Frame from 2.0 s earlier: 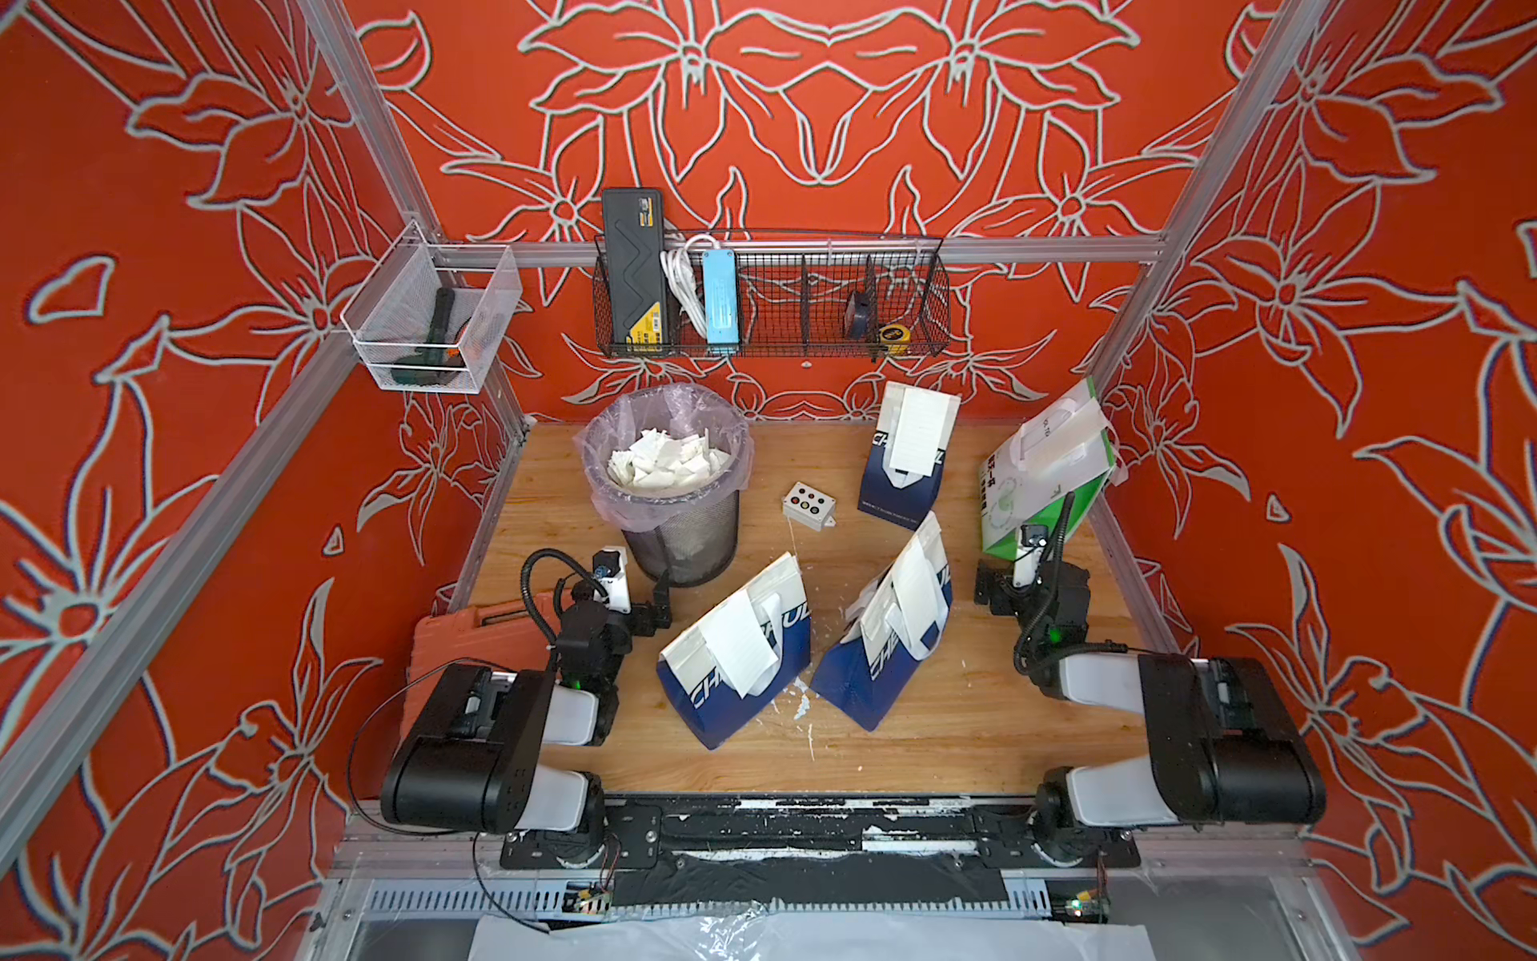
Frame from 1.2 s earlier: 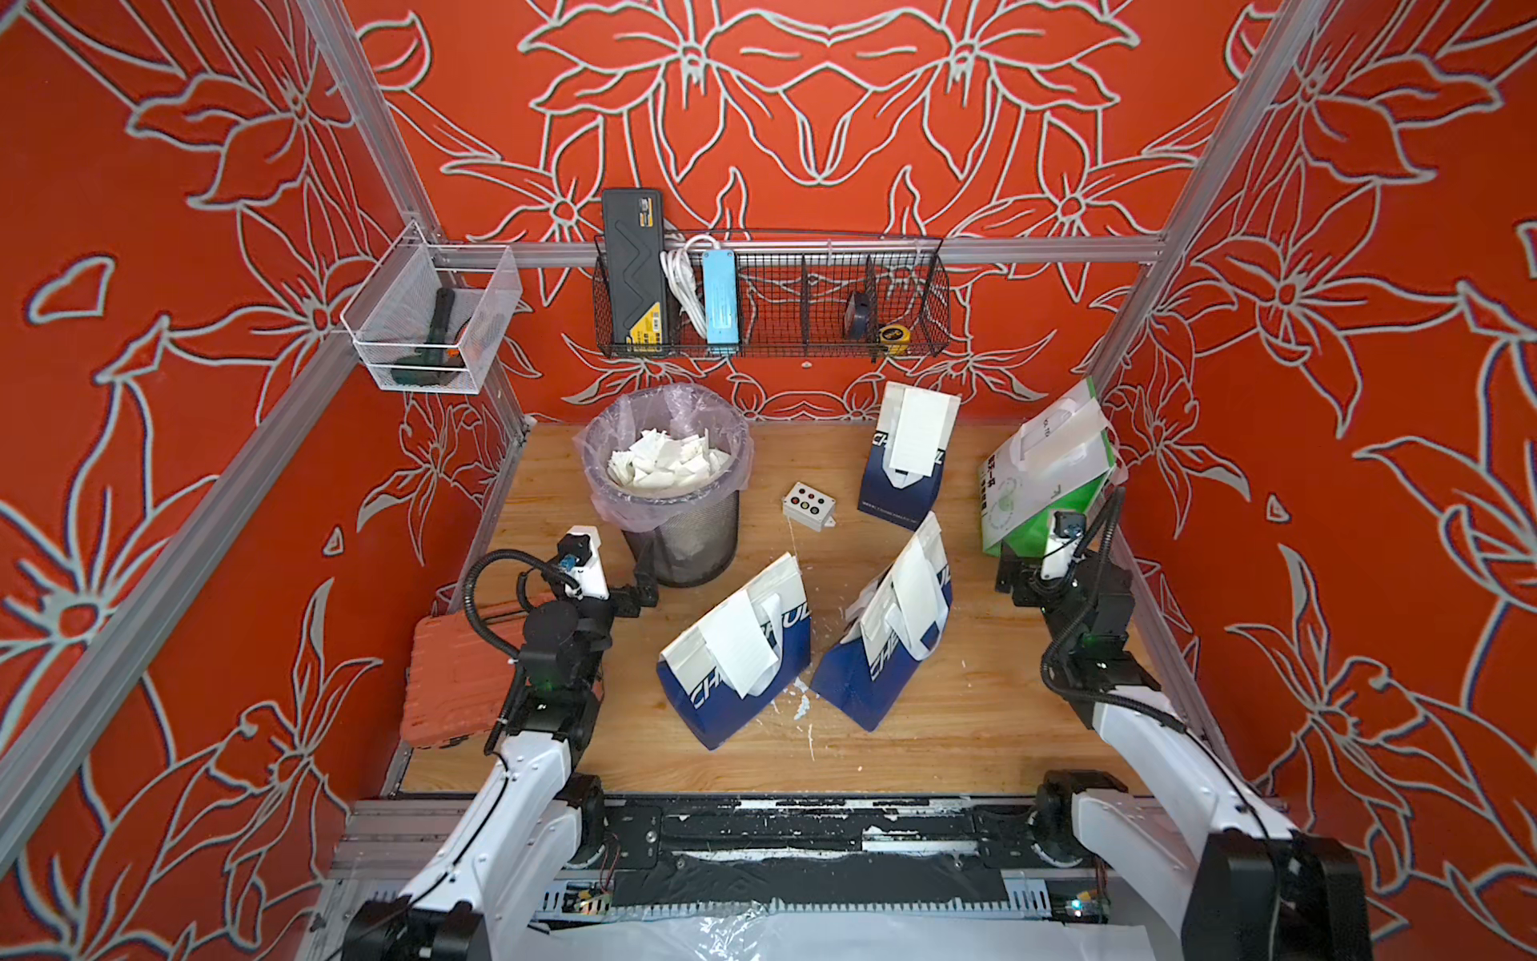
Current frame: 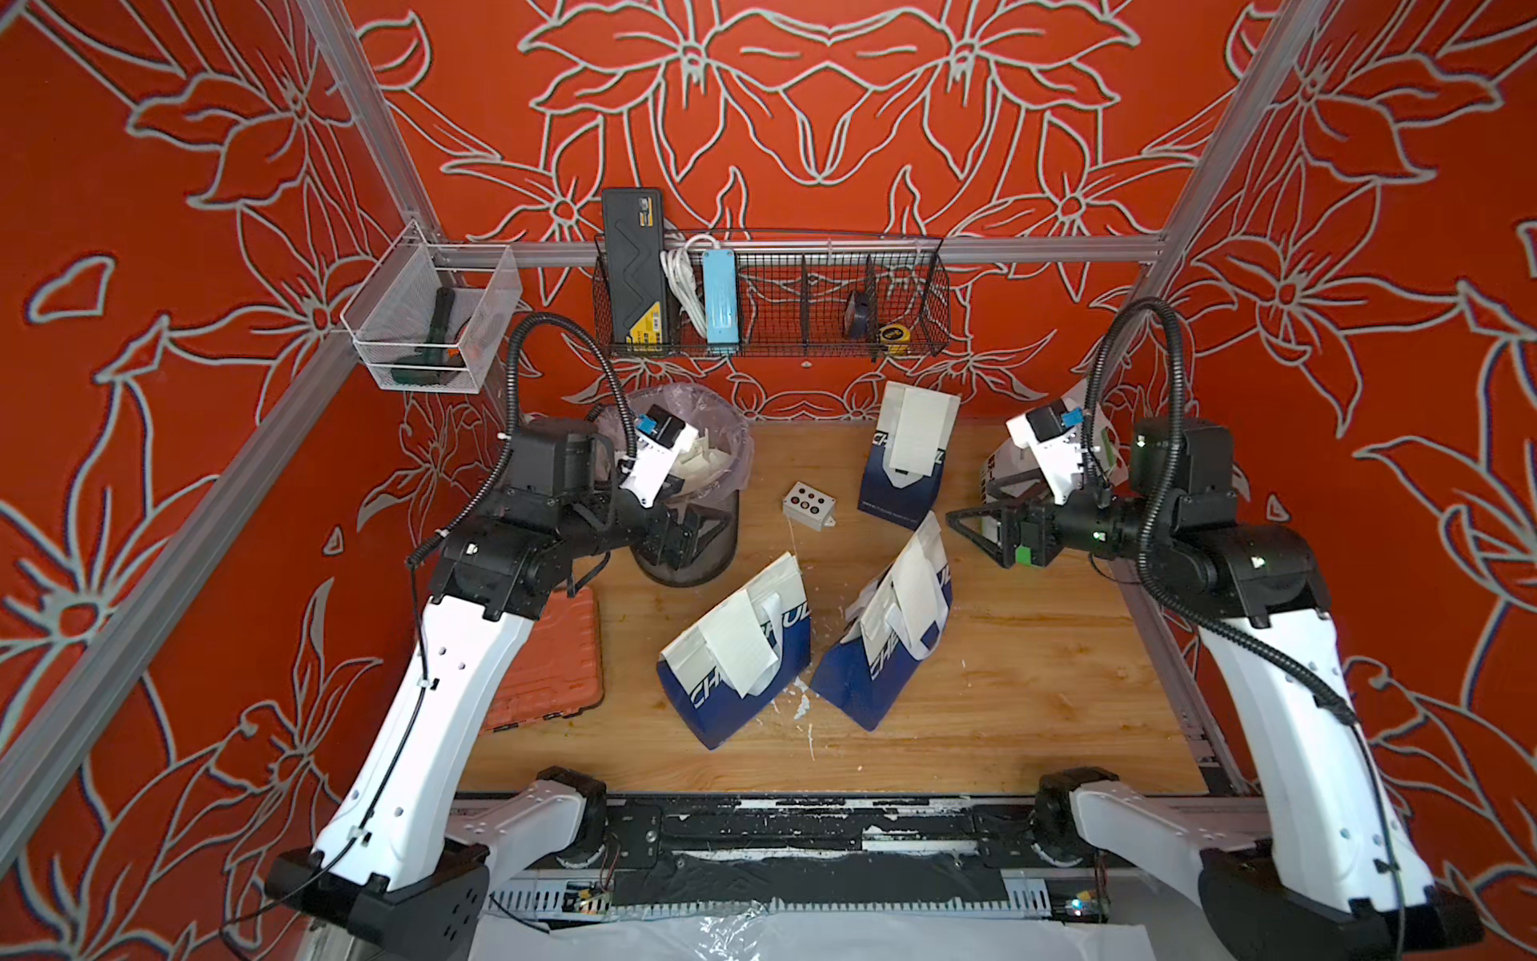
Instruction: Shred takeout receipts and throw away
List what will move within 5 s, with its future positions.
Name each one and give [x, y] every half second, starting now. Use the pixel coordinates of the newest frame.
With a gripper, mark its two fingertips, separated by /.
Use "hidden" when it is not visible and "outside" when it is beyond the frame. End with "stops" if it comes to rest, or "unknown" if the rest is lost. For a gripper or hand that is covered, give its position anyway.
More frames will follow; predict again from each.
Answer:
white paper receipt: [740, 644] [740, 644] [740, 644] [739, 643] [741, 639] [748, 635] [745, 629] [749, 622] [751, 621] [754, 620] [778, 584]
robot's left gripper: [686, 486]/[730, 519] [682, 561]/[719, 595] [683, 605]/[710, 641] [682, 638]/[691, 651] [692, 636]/[692, 638] [701, 633]/[702, 635] [704, 629]/[704, 631] [705, 628]/[706, 629] [706, 625]/[707, 626] [697, 620]/[698, 622] [690, 605]/[704, 627]
robot's right gripper: [947, 517]/[985, 490] [896, 551]/[918, 523] [847, 566]/[861, 534] [805, 591]/[817, 561] [771, 604]/[781, 584] [757, 611]/[768, 592] [744, 610]/[751, 592] [737, 603]/[741, 591] [730, 596]/[731, 595] [730, 587]/[730, 586] [760, 557]/[760, 556]

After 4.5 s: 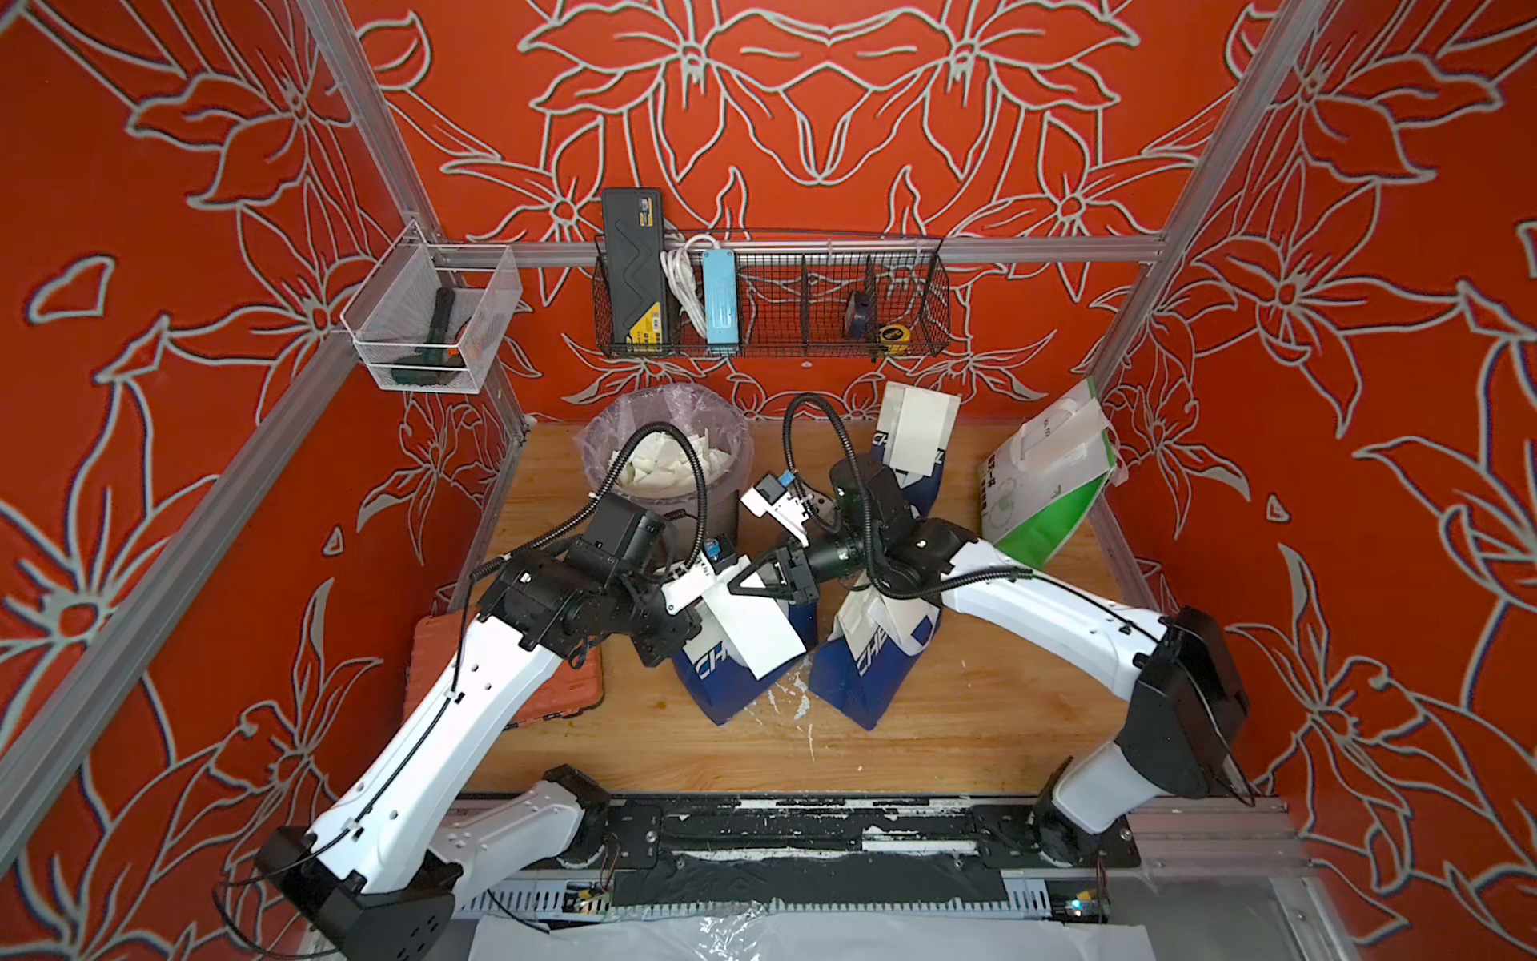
white paper receipt: [754, 620] [778, 584] [797, 507] [819, 432] [816, 431] [812, 432] [794, 432] [766, 432] [734, 419] [691, 385] [656, 368]
robot's left gripper: [697, 620]/[698, 622] [690, 605]/[704, 627] [724, 491]/[755, 532] [776, 434]/[814, 476] [809, 437]/[852, 475] [799, 428]/[826, 449] [808, 436]/[810, 437] [770, 424]/[771, 425] [758, 426]/[760, 427] [708, 401]/[709, 402] [657, 392]/[659, 393]
robot's right gripper: [730, 587]/[730, 587] [760, 557]/[760, 556] [789, 477]/[789, 476] [815, 398]/[816, 398] [811, 400]/[812, 400] [810, 401]/[811, 401] [808, 403]/[809, 403] [789, 415]/[790, 414] [796, 417]/[798, 416] [810, 427]/[812, 426] [779, 404]/[780, 403]

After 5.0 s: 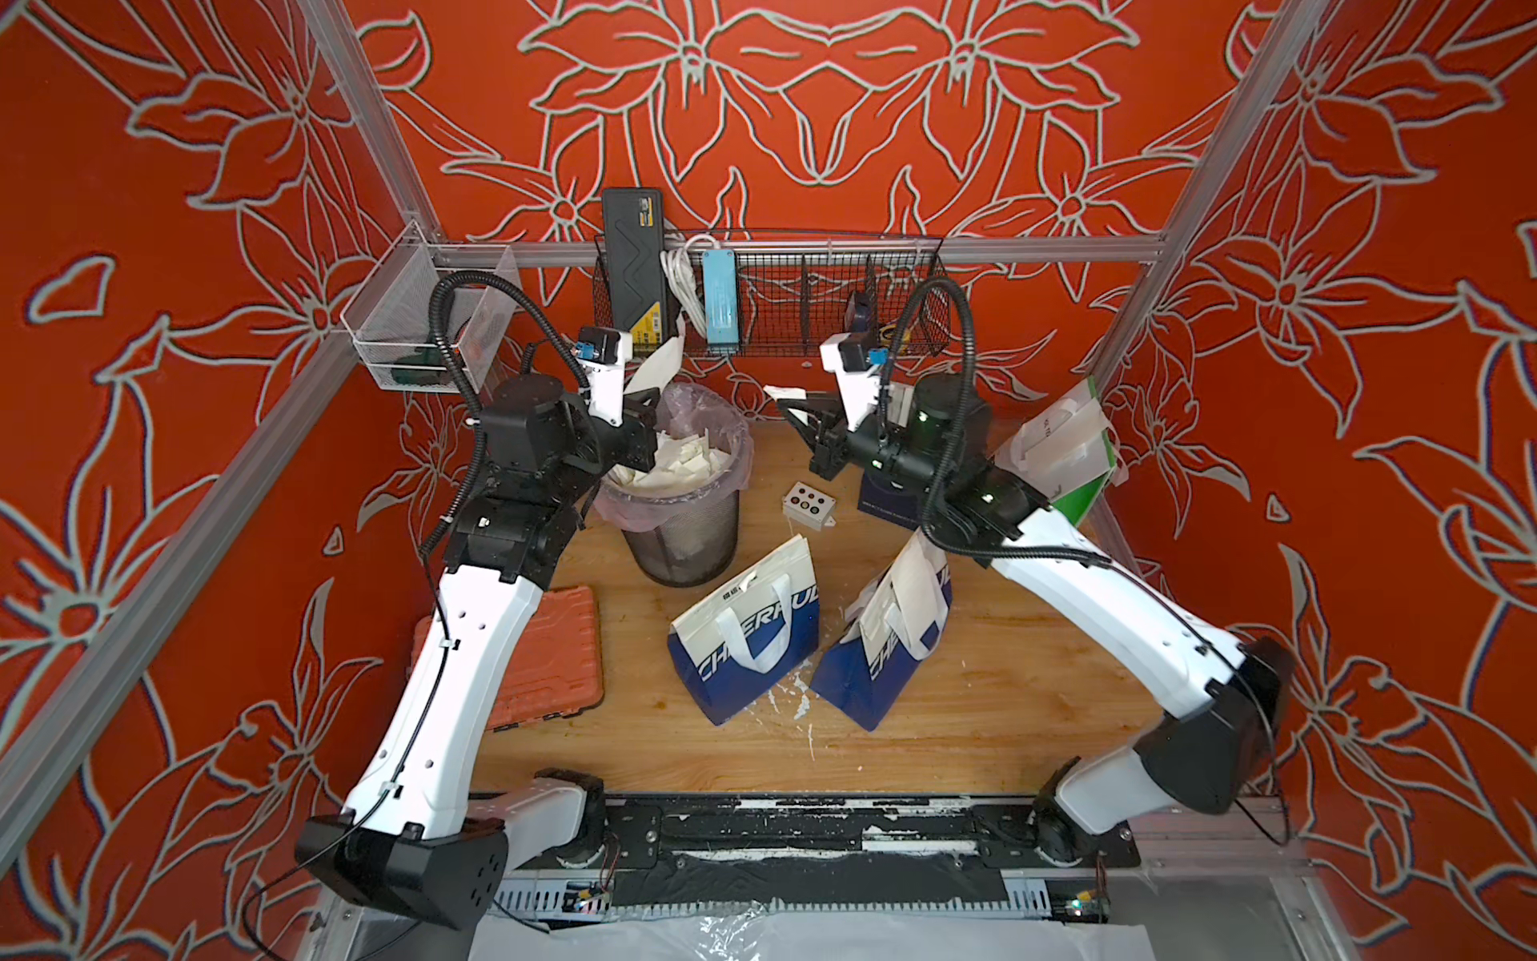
white paper receipt: [656, 368] [646, 375] [660, 380] [682, 384] [670, 404] [660, 401] [666, 394] [681, 397] [708, 416] [711, 408] [706, 401]
robot's left gripper: [657, 392]/[659, 393] [647, 399]/[649, 400] [662, 405]/[663, 405] [687, 405]/[688, 405] [670, 420]/[671, 420] [654, 415]/[655, 415] [651, 405]/[652, 406] [680, 421]/[681, 422] [701, 434]/[702, 435] [706, 429]/[707, 430] [691, 408]/[711, 430]
robot's right gripper: [779, 404]/[780, 403] [706, 433]/[708, 431] [683, 438]/[702, 416] [673, 451]/[692, 418] [674, 436]/[693, 399] [678, 432]/[698, 394] [680, 449]/[698, 412] [714, 416]/[731, 375] [741, 416]/[744, 370] [735, 413]/[735, 402] [736, 405]/[736, 404]

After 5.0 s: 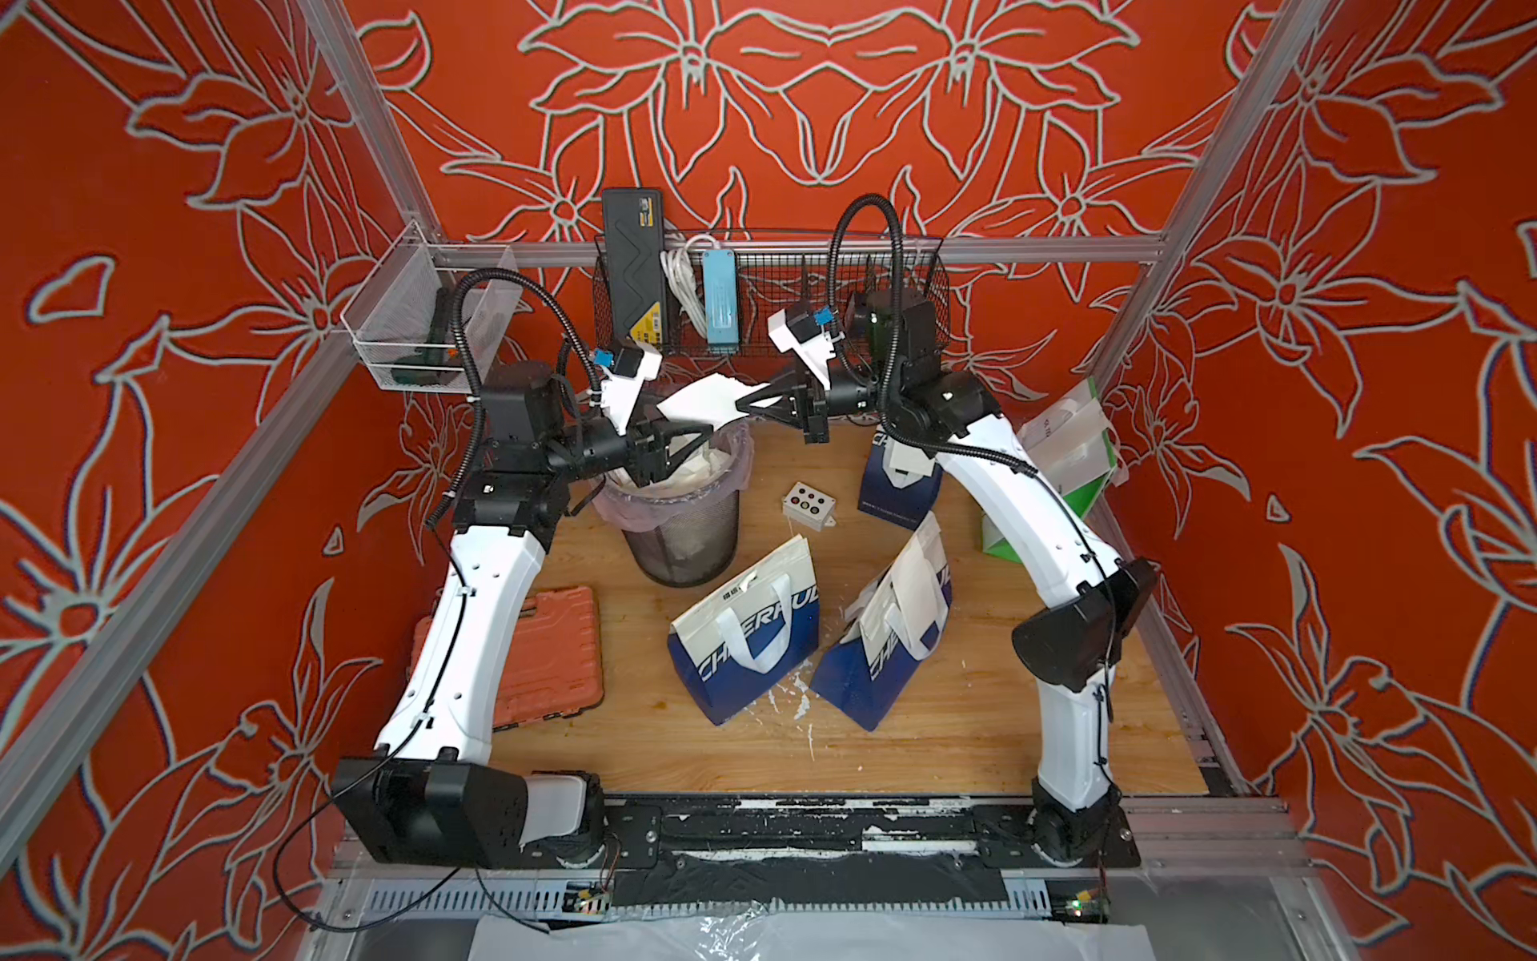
white paper receipt: [706, 401] [710, 431] [713, 439] [711, 442] [705, 440] [696, 430] [687, 419] stops
robot's left gripper: [691, 408]/[711, 430] [717, 392]/[729, 410] [723, 406]/[731, 417] [728, 411]/[729, 412] [725, 404]/[727, 404] [699, 401]/[700, 401] [669, 397]/[670, 397] [686, 372]/[687, 372] [695, 369]/[696, 370] [699, 367]/[700, 368] [685, 376]/[692, 379]
robot's right gripper: [736, 405]/[736, 404] [736, 427]/[736, 426] [735, 425]/[735, 423] [733, 426]/[733, 424] [727, 427]/[727, 425] [713, 423]/[713, 421] [751, 363]/[752, 361] [710, 425]/[724, 401] [684, 413]/[696, 387] [678, 403]/[681, 396] [687, 407]/[687, 406]

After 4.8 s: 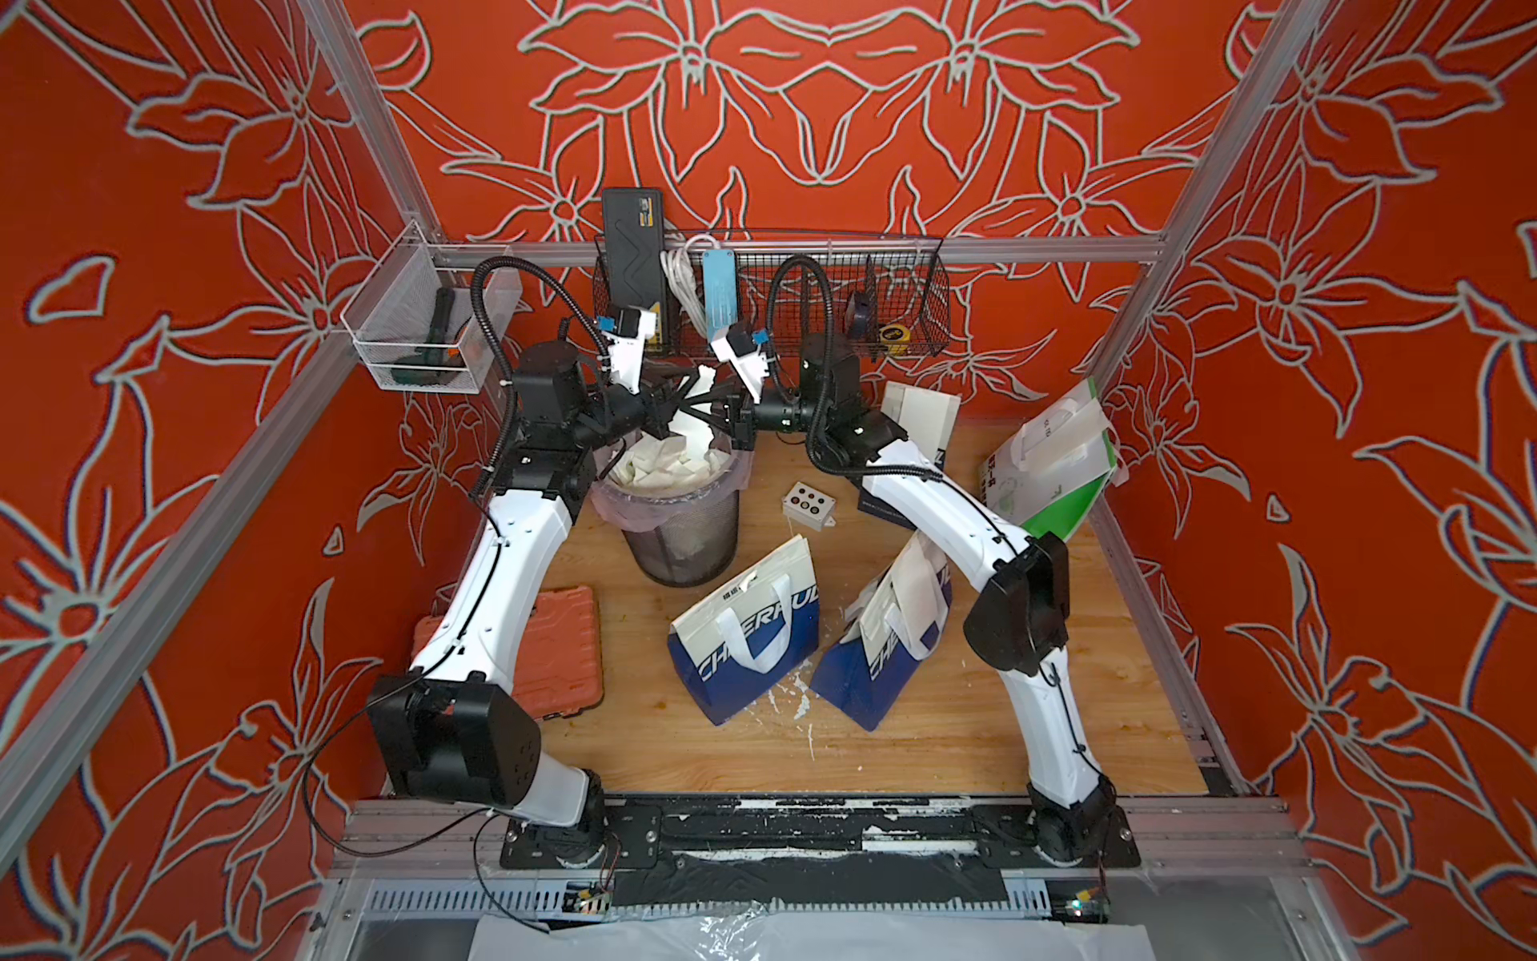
white paper receipt: [692, 406] [699, 420] [706, 433] [708, 437] [708, 437] [708, 435] [712, 416] [722, 395] [716, 409] [691, 447] [684, 459]
robot's left gripper: [695, 372]/[696, 372] [686, 374]/[705, 391] [714, 398]/[719, 405] [717, 394]/[724, 404] [722, 402]/[723, 405] [721, 401]/[722, 402] [700, 386]/[701, 387] [659, 388]/[660, 389] [647, 400]/[676, 405] stops
robot's right gripper: [682, 403]/[682, 402] [698, 423]/[698, 422] [698, 422]/[699, 421] [701, 423]/[701, 421] [700, 424]/[701, 422] [703, 424]/[704, 422] [703, 404]/[704, 402] [727, 349]/[729, 347] [703, 395]/[707, 390] [685, 428]/[700, 406] [700, 463]/[709, 437]

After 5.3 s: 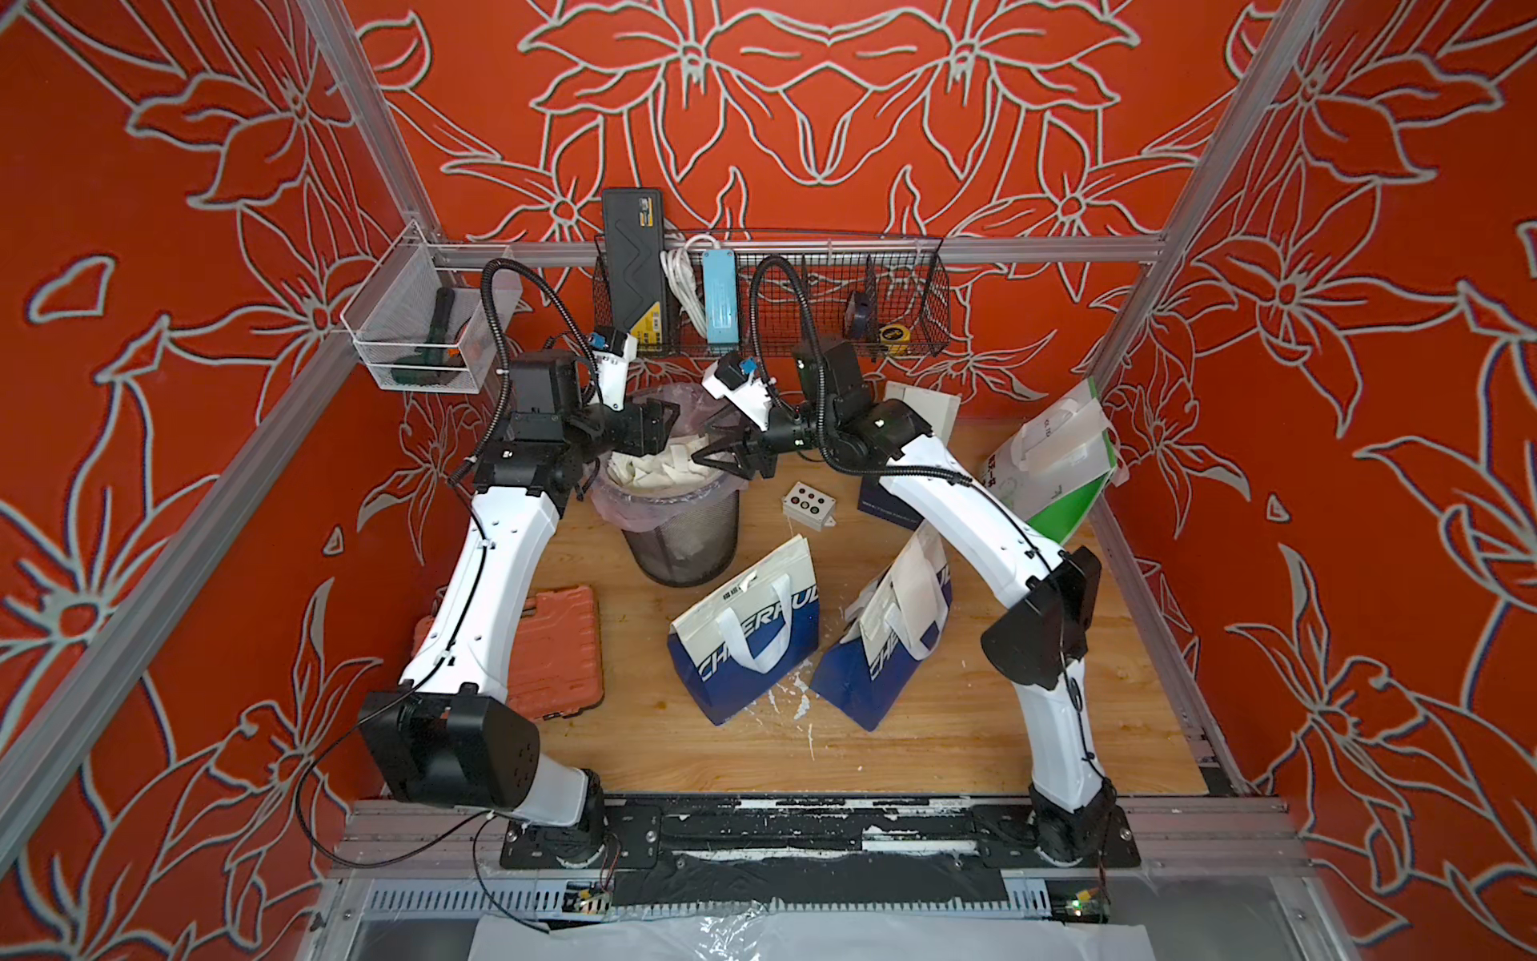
blue and white takeout bag: [886, 629] [886, 629] [886, 629] [886, 629] [884, 629] [882, 628] [880, 626] [879, 624] [879, 622] [890, 600] [898, 581]
robot's left gripper: [634, 401]/[677, 409] [647, 381]/[694, 394] [753, 412]/[798, 438] [817, 524]/[860, 560] [862, 581]/[899, 614] [871, 598]/[877, 604] [872, 601]/[873, 602] [872, 601]/[873, 602] [871, 601]/[872, 602] [862, 597]/[863, 598] [857, 589]/[859, 590]
robot's right gripper: [695, 455]/[703, 428] [770, 405]/[792, 379] [917, 413]/[950, 394] [944, 522]/[974, 508] [921, 573]/[943, 567] [909, 562]/[927, 557] [898, 556]/[909, 552] [896, 558]/[901, 555] [895, 556]/[895, 556] [897, 545]/[898, 545] [905, 539]/[906, 539]

